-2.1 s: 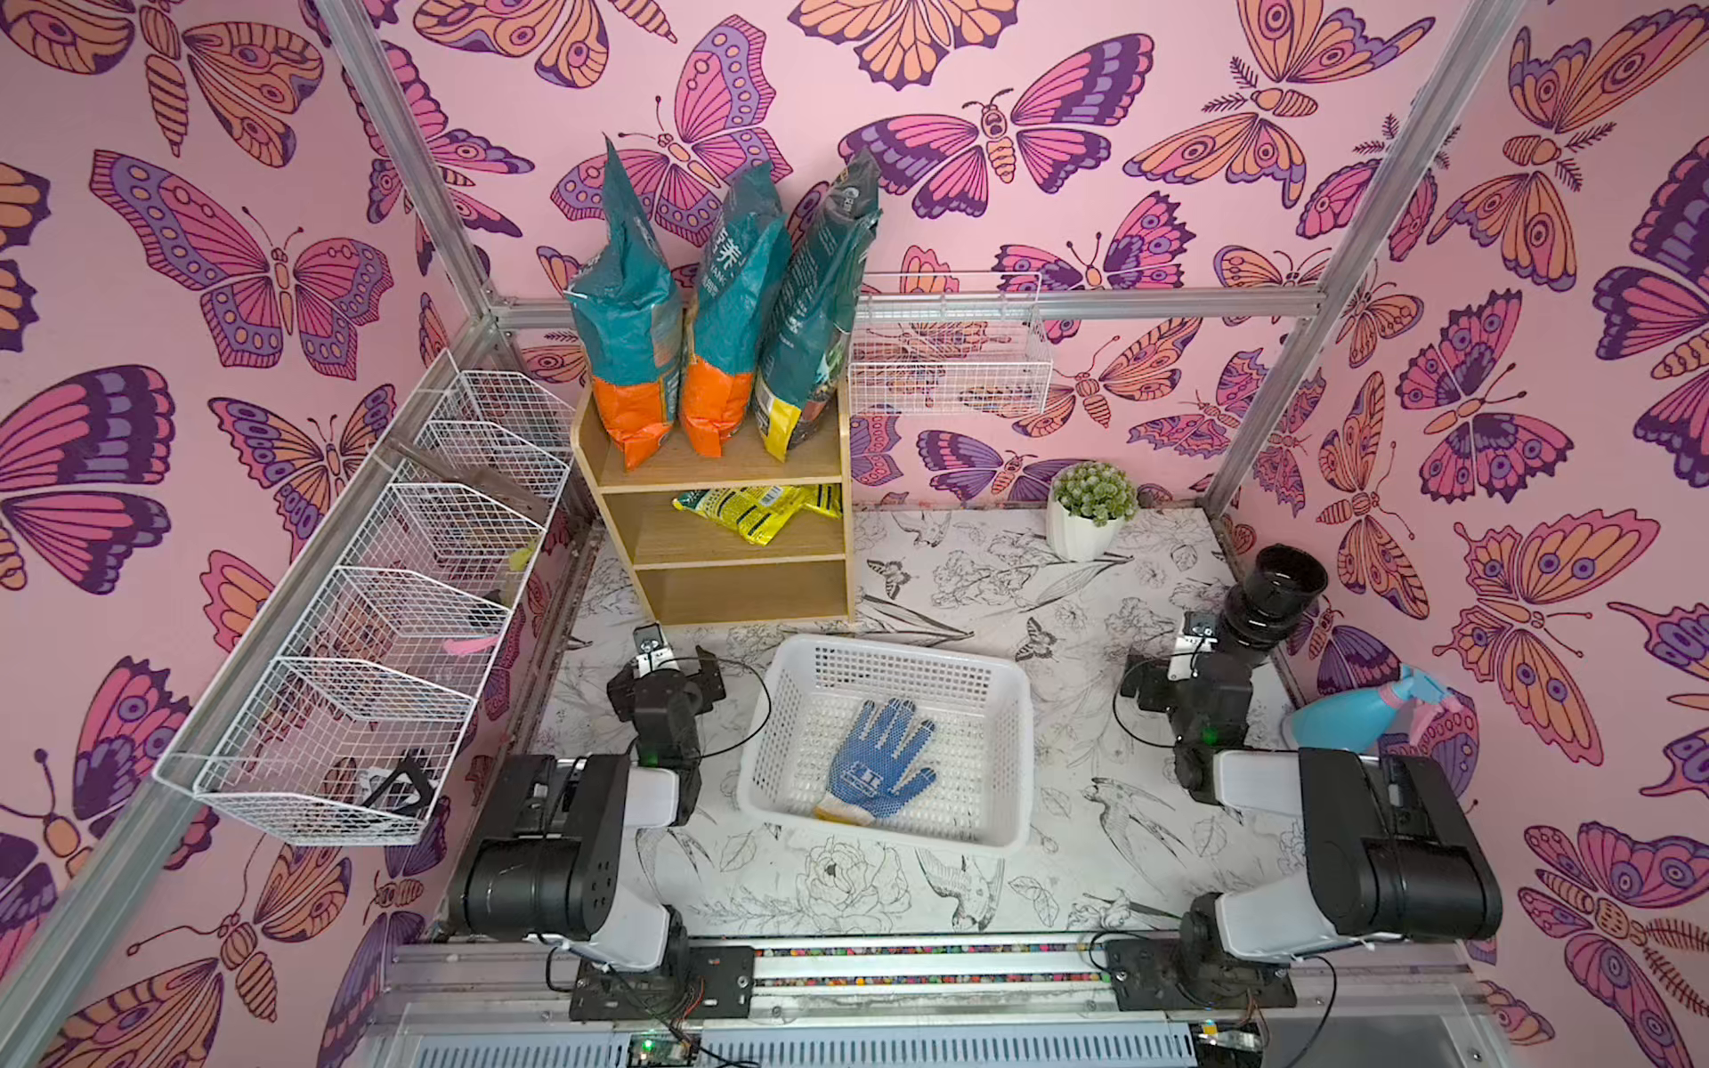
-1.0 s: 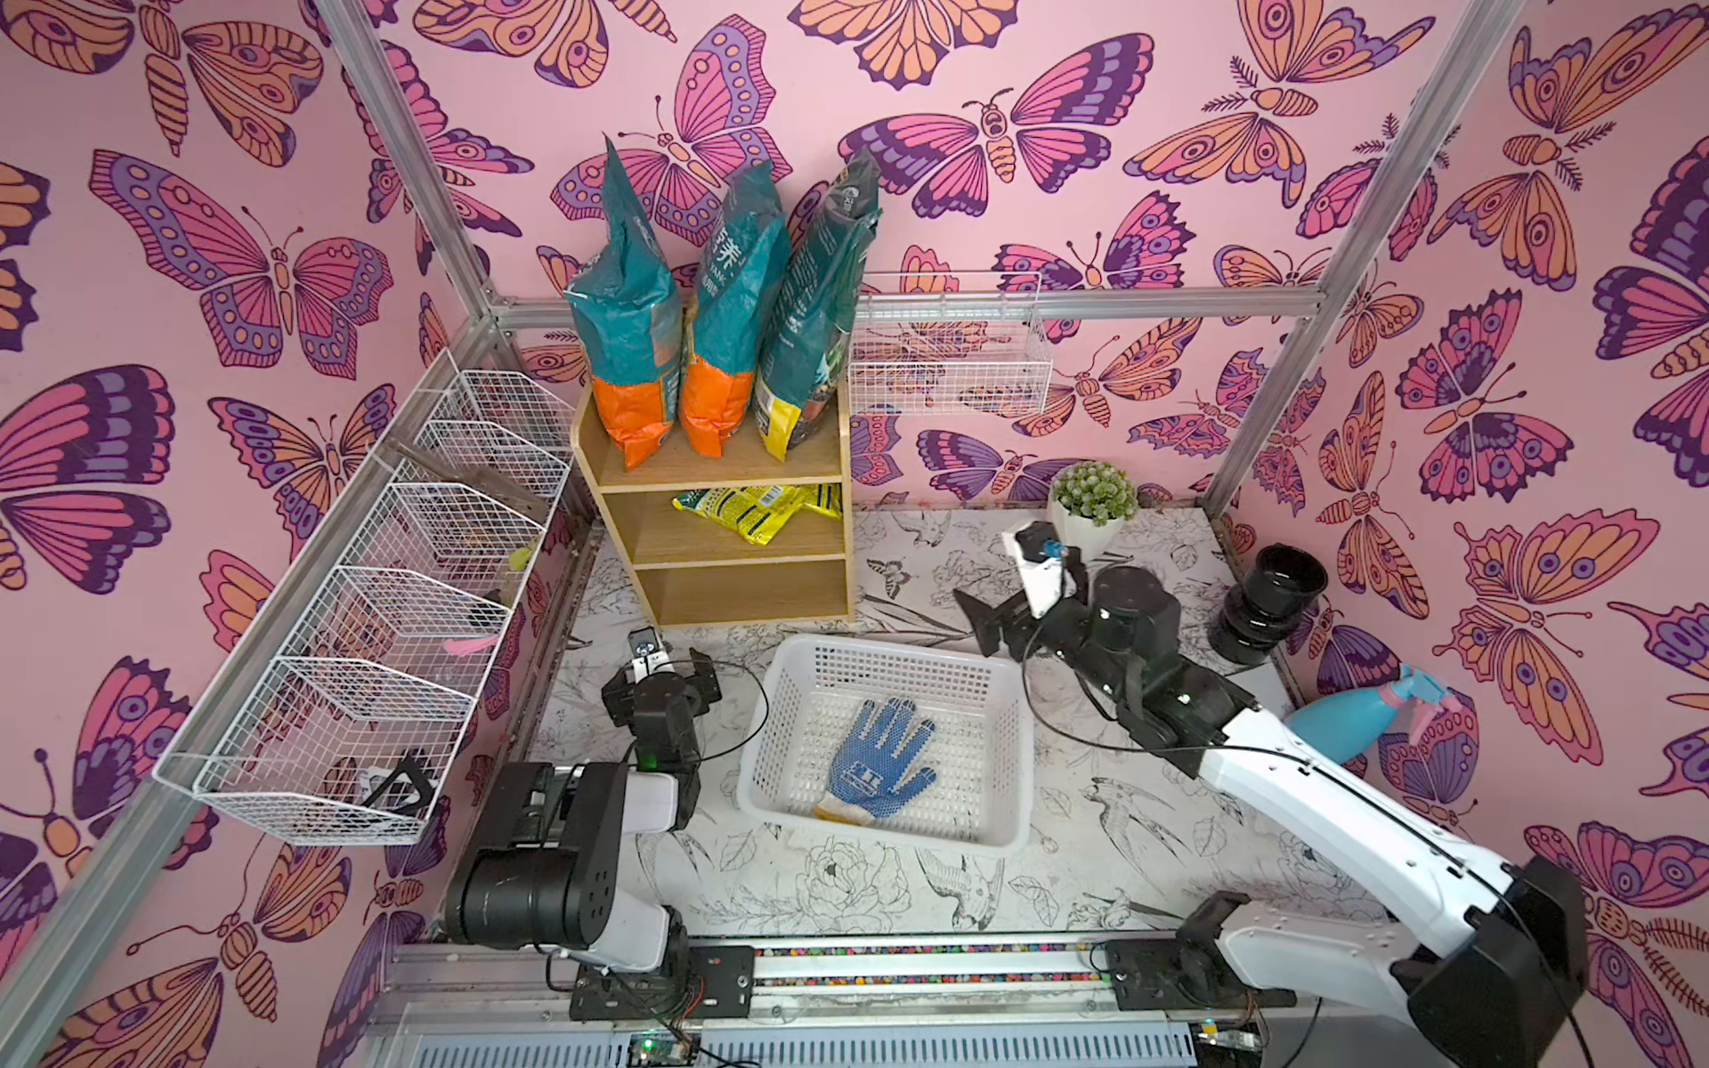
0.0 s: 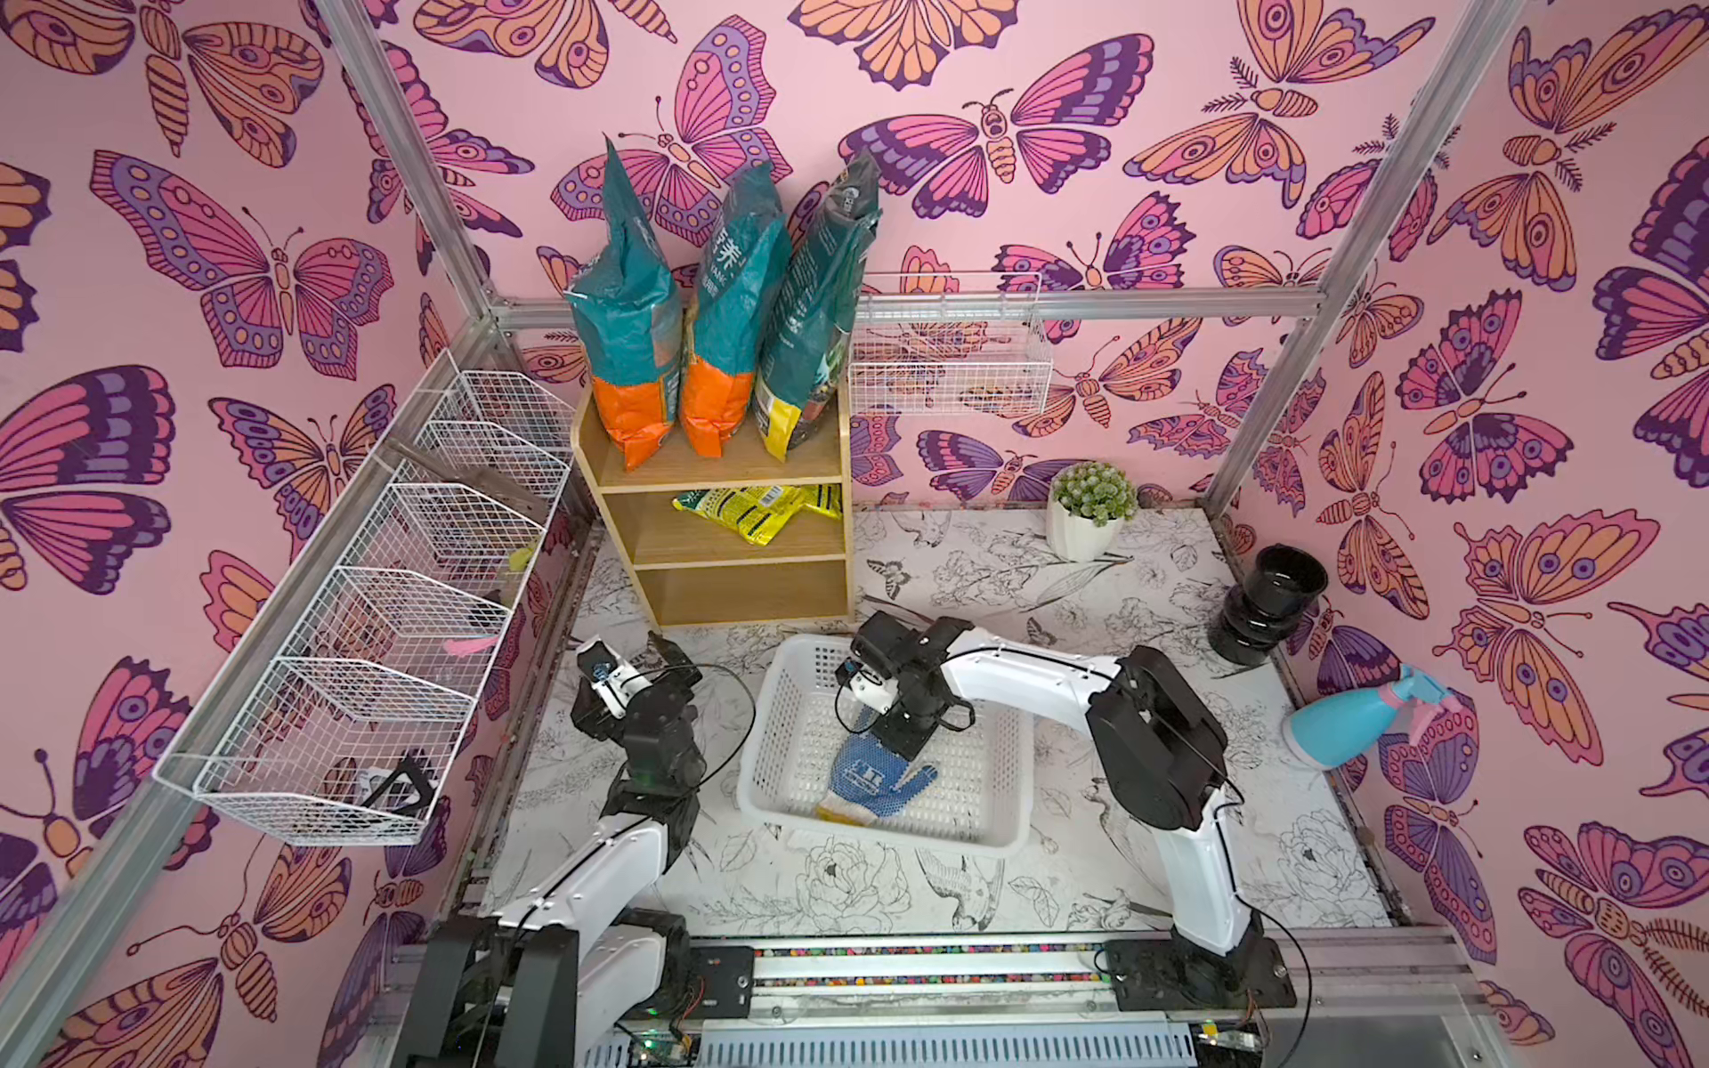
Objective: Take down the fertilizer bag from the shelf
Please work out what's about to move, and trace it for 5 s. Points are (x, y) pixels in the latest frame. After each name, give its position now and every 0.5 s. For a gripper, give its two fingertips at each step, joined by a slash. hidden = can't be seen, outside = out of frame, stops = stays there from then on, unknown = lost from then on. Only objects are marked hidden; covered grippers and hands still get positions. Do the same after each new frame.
blue work glove: (873, 766) (924, 641) (1356, 705) (1304, 731) (1268, 748) stops
robot's left gripper: (586, 680)/(652, 635) (588, 678)/(653, 633) (589, 670)/(651, 623) (583, 691)/(645, 642) (612, 610)/(664, 574) (651, 630)/(704, 590) (713, 496)/(778, 478) (800, 328)/(873, 332) (826, 312)/(834, 313) (823, 317)/(834, 319) (769, 367)/(783, 369)
robot's right gripper: (897, 748)/(901, 743) (964, 638)/(967, 636) (1304, 674)/(1307, 676) (1280, 674)/(1326, 714) (1005, 583)/(1064, 587) (922, 453)/(983, 450) (929, 462)/(994, 450) (1007, 572)/(1076, 560) (986, 584)/(1052, 569) stops

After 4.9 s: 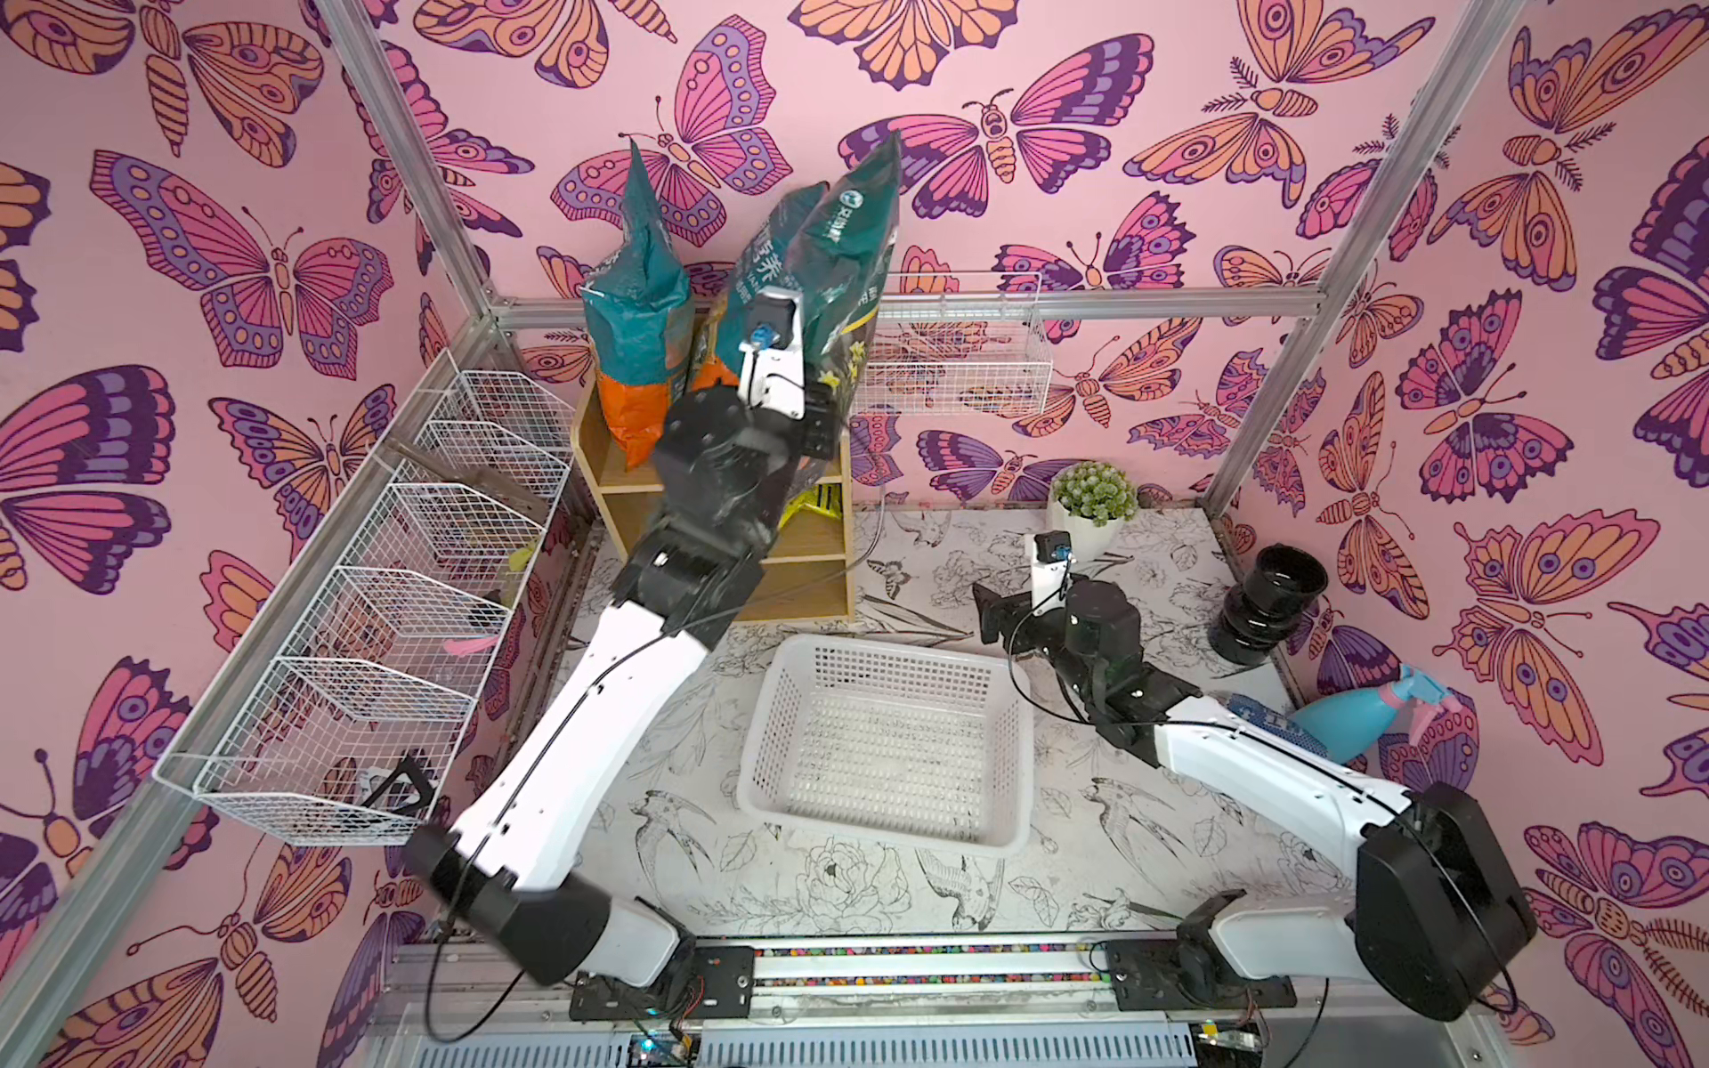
dark green and yellow fertilizer bag: (833, 299) (777, 502) (972, 641) (932, 641) (956, 672) (972, 689) (964, 700) (948, 709) stops
teal and orange fertilizer bag: (753, 312) (809, 347) stops
teal and orange fertilizer bag: (636, 318) (676, 323) stops
robot's left gripper: (800, 340)/(813, 343) (756, 544)/(768, 546) (945, 672)/(957, 676) (917, 669)/(928, 668) (944, 698)/(955, 698) (951, 710)/(1021, 713) (959, 693)/(1065, 724) (729, 486)/(825, 473) (922, 348)/(968, 394) (903, 357)/(930, 406) (829, 304)/(878, 348)
robot's right gripper: (975, 587)/(1038, 572) (1032, 601)/(1100, 596) (1092, 621)/(1166, 625) (1124, 635)/(1199, 645) (1124, 638)/(1199, 648) (1123, 638)/(1199, 648) (1123, 640)/(1199, 650) (1103, 644)/(1176, 647) stops

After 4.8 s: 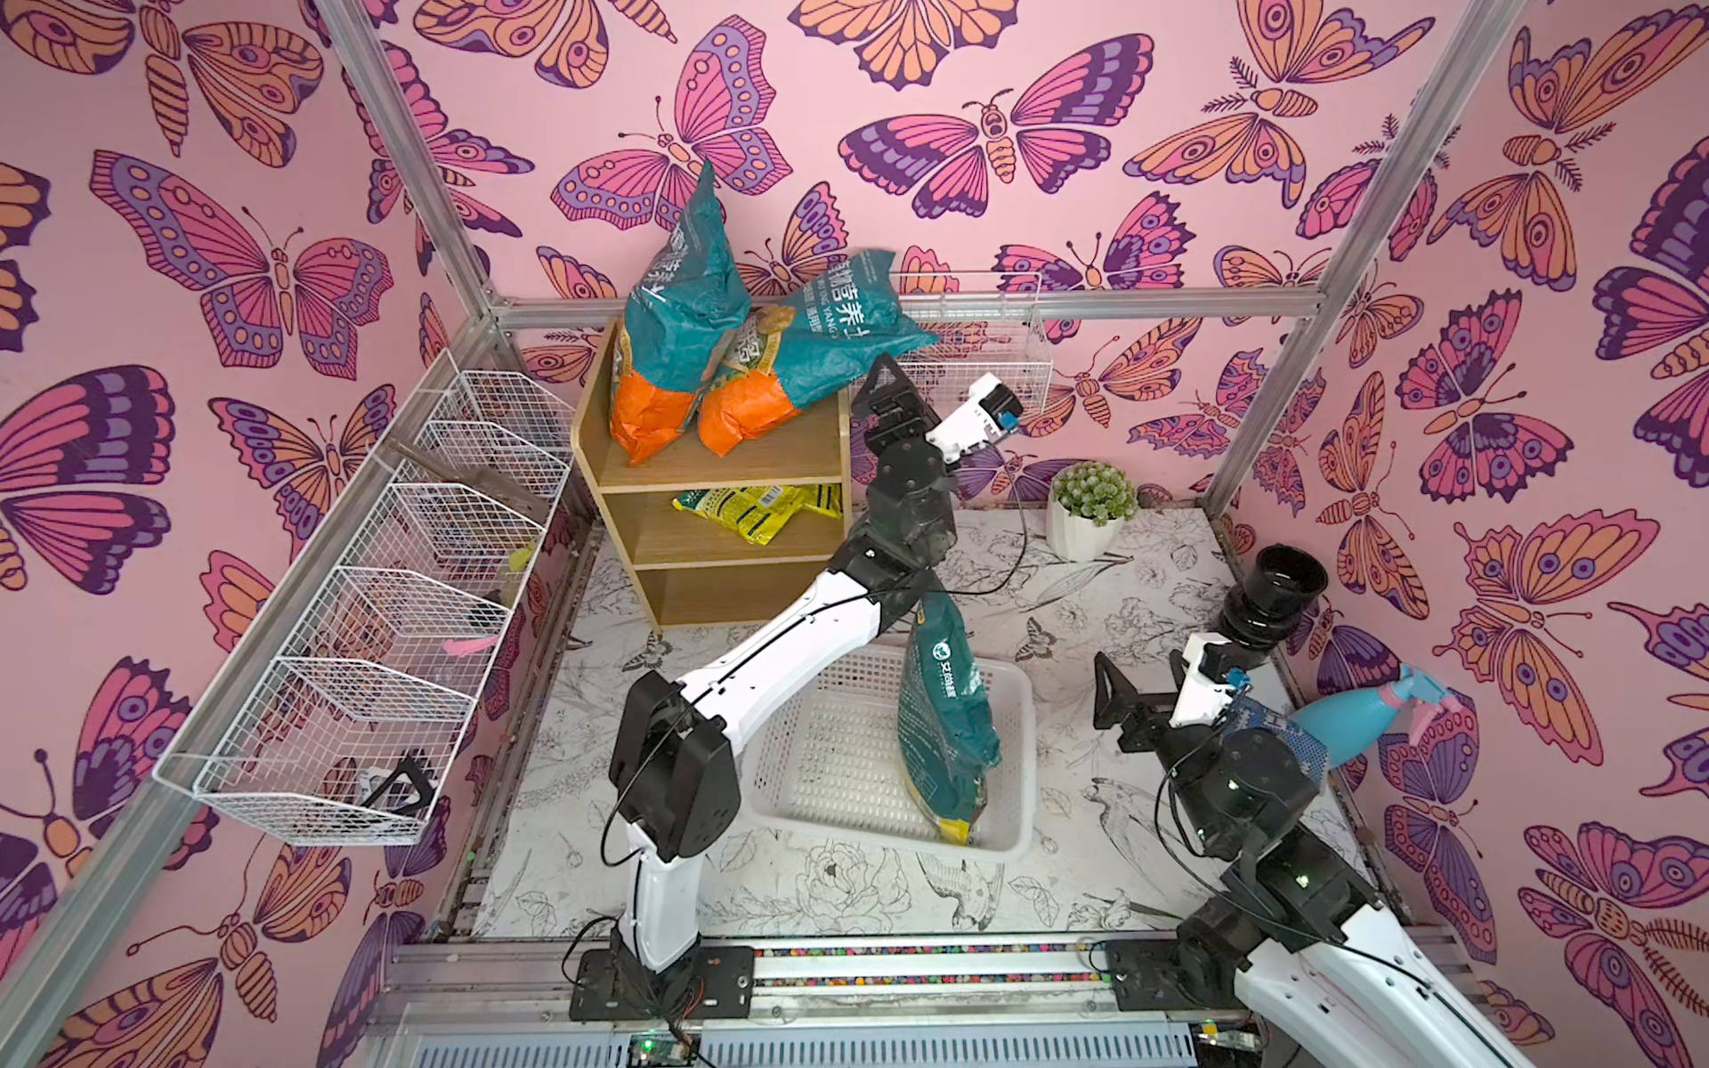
teal and orange fertilizer bag: (809, 347) (809, 347) (809, 346) (809, 345) (809, 345) (807, 347) (806, 347) (804, 345) (805, 337) (824, 345) (841, 406)
teal and orange fertilizer bag: (676, 323) (676, 323) (676, 323) (676, 323) (676, 323) (676, 323) (676, 323) (676, 323) (682, 329) (711, 369) (741, 410)
robot's left gripper: (885, 356)/(925, 405) (805, 297)/(853, 338) (838, 329)/(887, 375) (809, 307)/(861, 352) (851, 342)/(853, 343) (809, 289)/(882, 337) (861, 318)/(915, 372) (861, 314)/(884, 334) (868, 315)/(872, 317) (804, 252)/(810, 255) (821, 342)/(829, 345)
robot's right gripper: (1100, 656)/(1172, 654) (1098, 657)/(1169, 654) (1093, 655)/(1165, 652) (1093, 655)/(1165, 652) (1093, 655)/(1165, 652) (1093, 655)/(1165, 652) (1092, 655)/(1164, 652) (1084, 655)/(1156, 651) (1081, 656)/(1153, 651) (1063, 659)/(1132, 646) (1065, 667)/(1126, 647)

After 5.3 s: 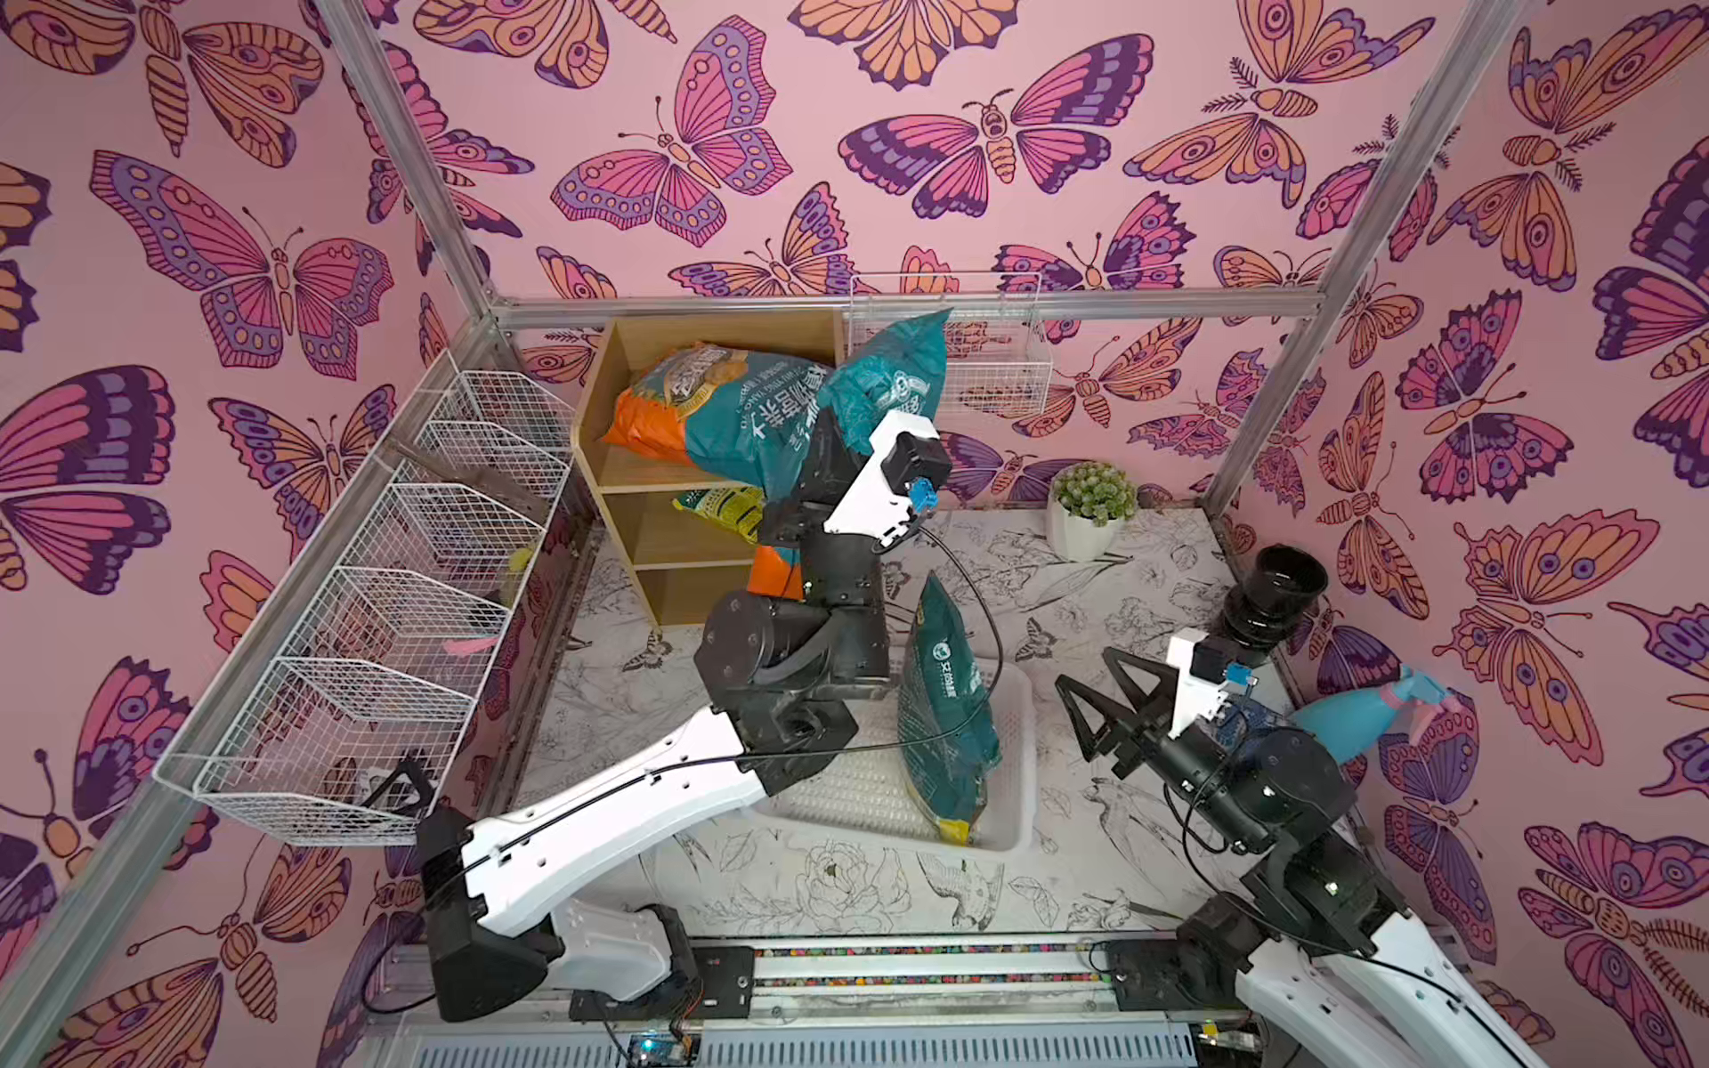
dark green and yellow fertilizer bag: (945, 710) (927, 713) (921, 712) (936, 709) (955, 708) (979, 708) (1010, 708) (1018, 710) stops
teal and orange fertilizer bag: (841, 459) (740, 587) (771, 614) (789, 625) (833, 639) (881, 662) (900, 696) (919, 708) (924, 715) stops
robot's left gripper: (823, 410)/(830, 412) (726, 538)/(733, 537) (753, 585)/(760, 584) (767, 606)/(774, 606) (825, 609)/(831, 609) (883, 626)/(888, 625) (921, 693)/(927, 693) (949, 715)/(955, 715) (962, 729)/(986, 735) (1012, 755)/(1107, 810) (808, 571)/(928, 588)
robot's right gripper: (1061, 679)/(1105, 653) (969, 738)/(1006, 691) (915, 798)/(976, 727) (909, 760)/(983, 710) (992, 717)/(995, 716) (1004, 721)/(1007, 720) (1050, 720)/(1053, 719) (1039, 727)/(1042, 726) (1037, 731)/(1079, 715) (1054, 712)/(1120, 692) (1103, 710)/(1174, 693)

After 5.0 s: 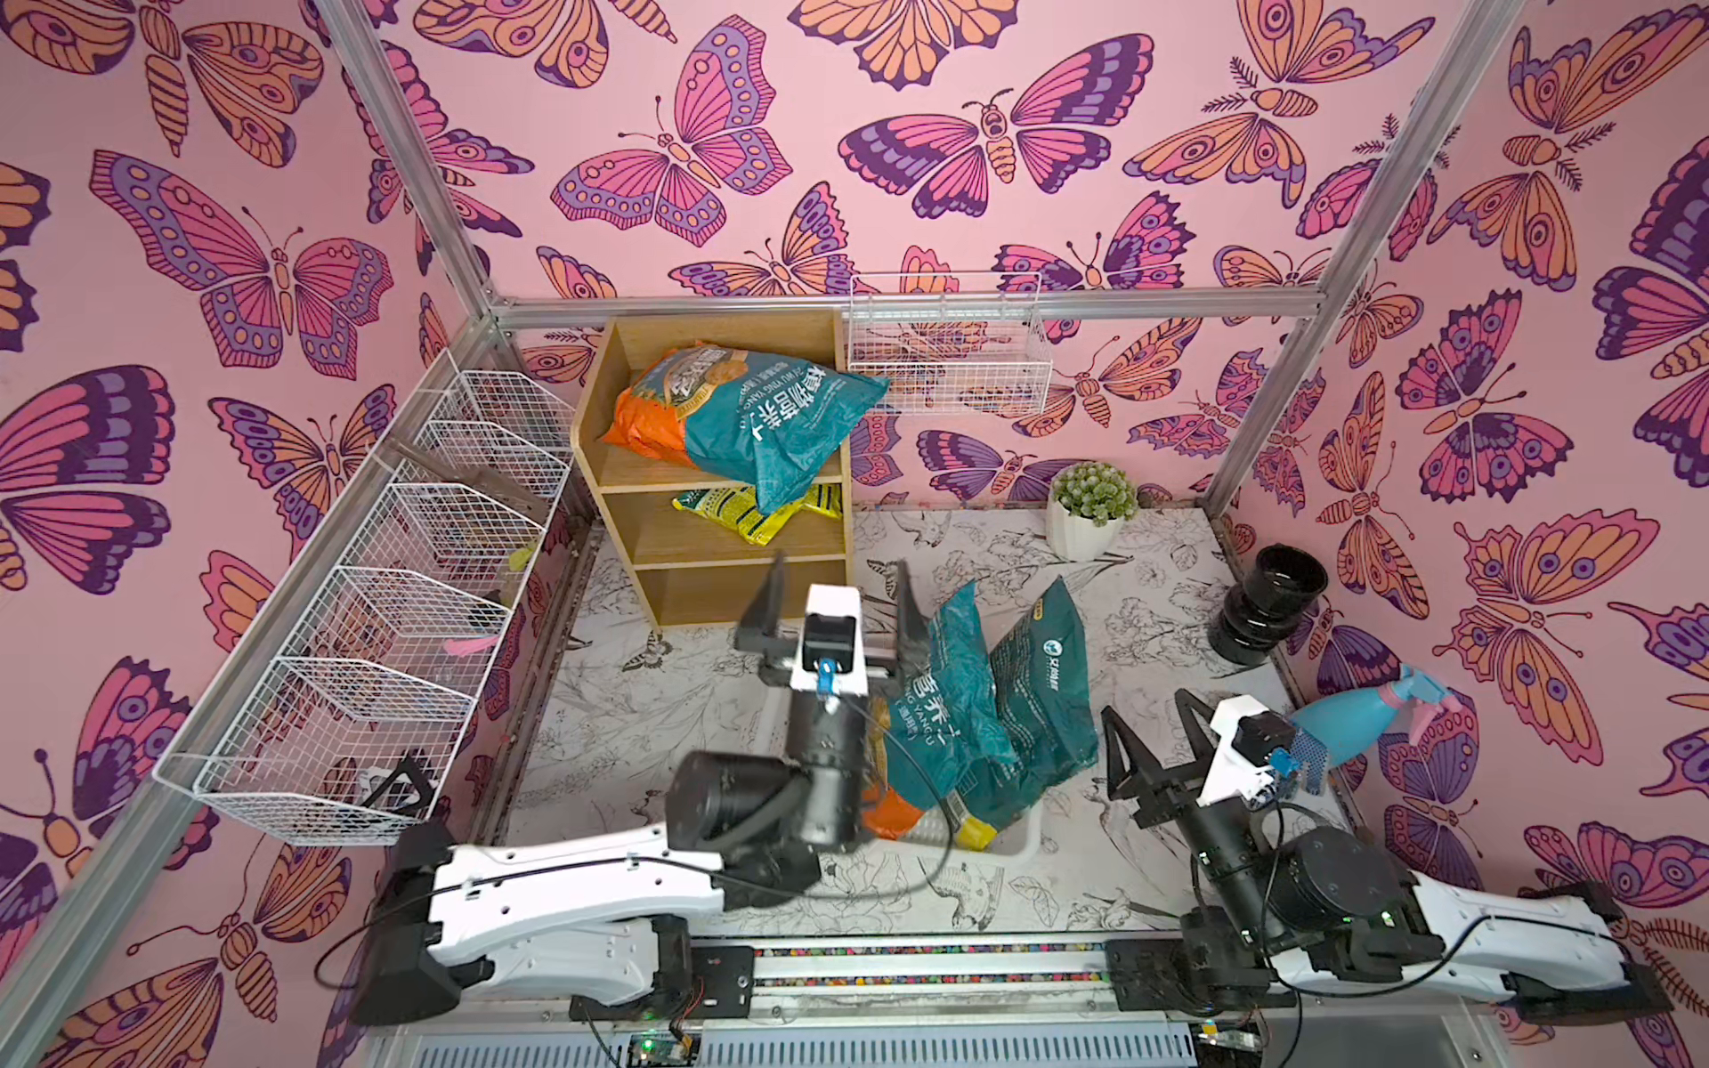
teal and orange fertilizer bag: (745, 414) (745, 414) (745, 414) (744, 411) (743, 409) (714, 460) (608, 619) (764, 601) (841, 700) (833, 667) (835, 660)
robot's left gripper: (784, 553)/(902, 565) (729, 484)/(796, 515) (756, 451)/(791, 506) (781, 451)/(787, 463) (746, 401)/(748, 403) (540, 396)/(545, 395) (616, 553)/(619, 552) (741, 587)/(745, 585) (842, 658)/(846, 657) (820, 634)/(823, 633) (838, 630)/(841, 629)
robot's right gripper: (1104, 710)/(1175, 694) (1112, 724)/(1177, 701) (1106, 734)/(1169, 707) (1101, 735)/(1166, 707) stops

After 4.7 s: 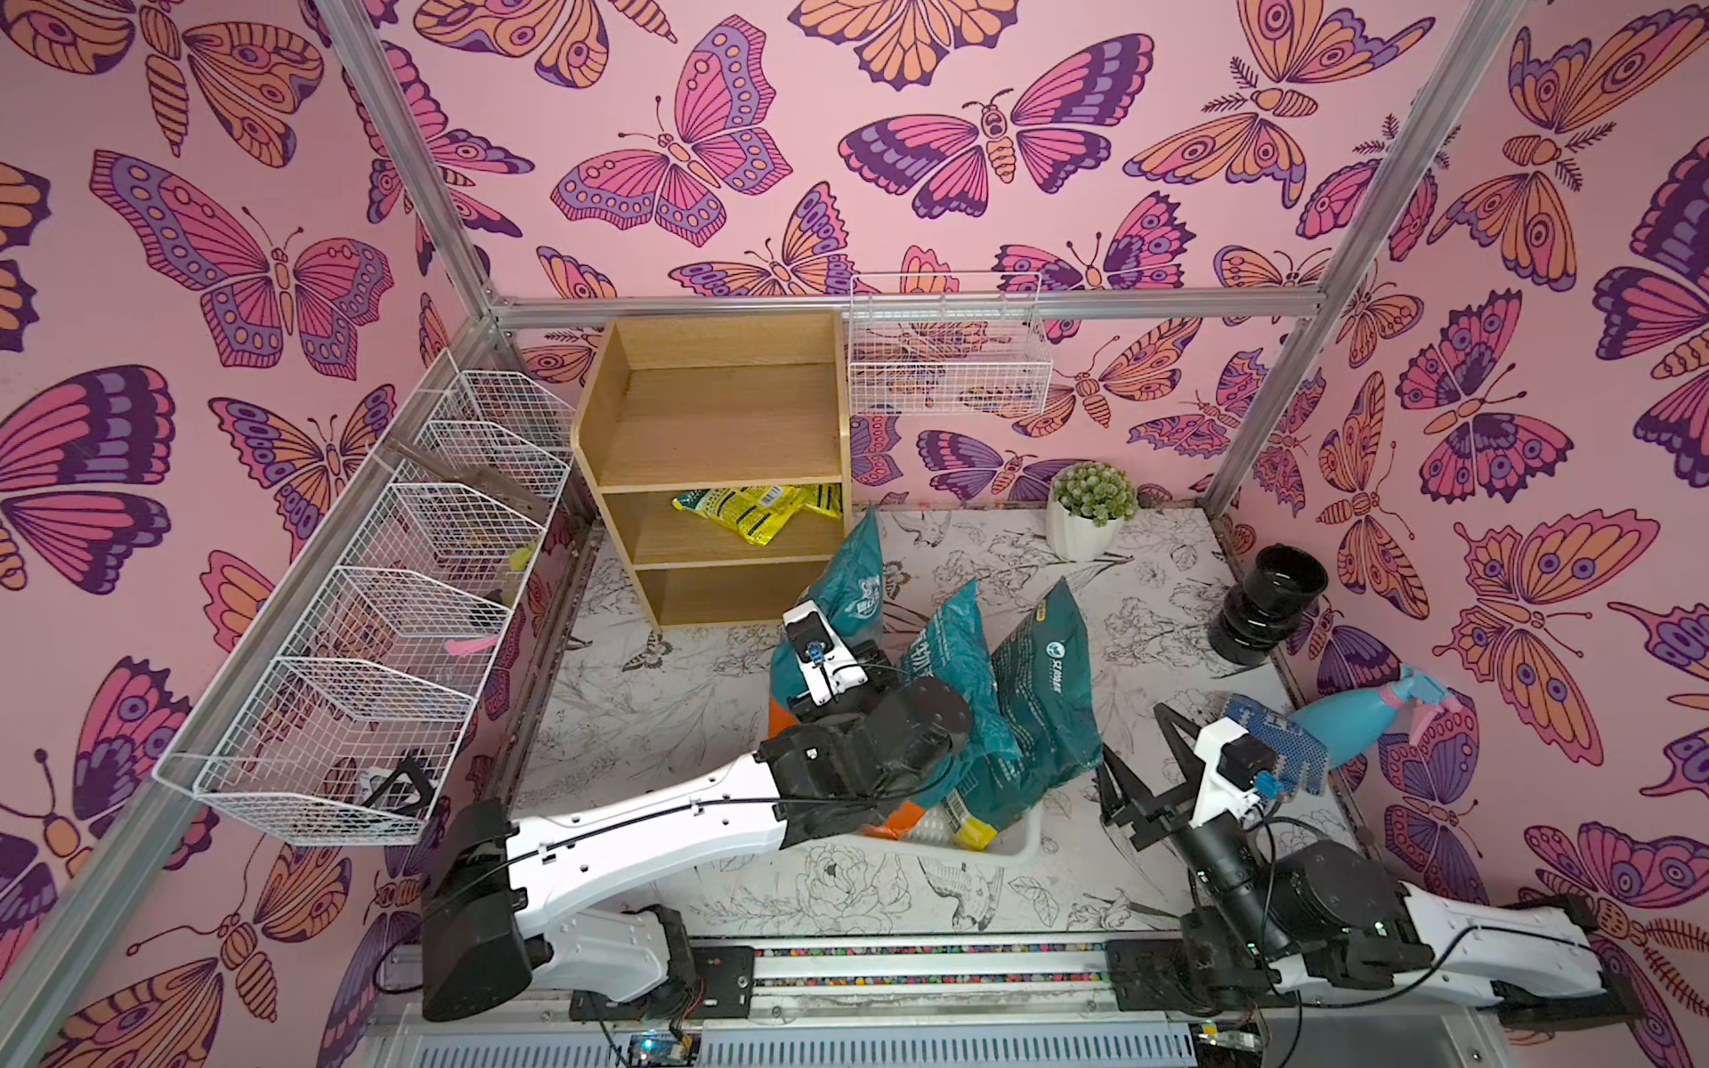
teal and orange fertilizer bag: (825, 643) (841, 671) (850, 691) stops
small yellow packet: (742, 510) (742, 510) (742, 510) (742, 510) (742, 510) (742, 510) (742, 510) (742, 510) (742, 510) (738, 512) (690, 587)
robot's left gripper: (813, 621)/(816, 620) (853, 686)/(856, 685) (891, 706)/(901, 703) (860, 704)/(957, 698) (661, 682)/(734, 656) (720, 636)/(764, 598) (740, 586)/(749, 542) (743, 554)/(747, 514) (754, 550)/(756, 512) (756, 535)/(756, 533) (678, 539)/(678, 538)

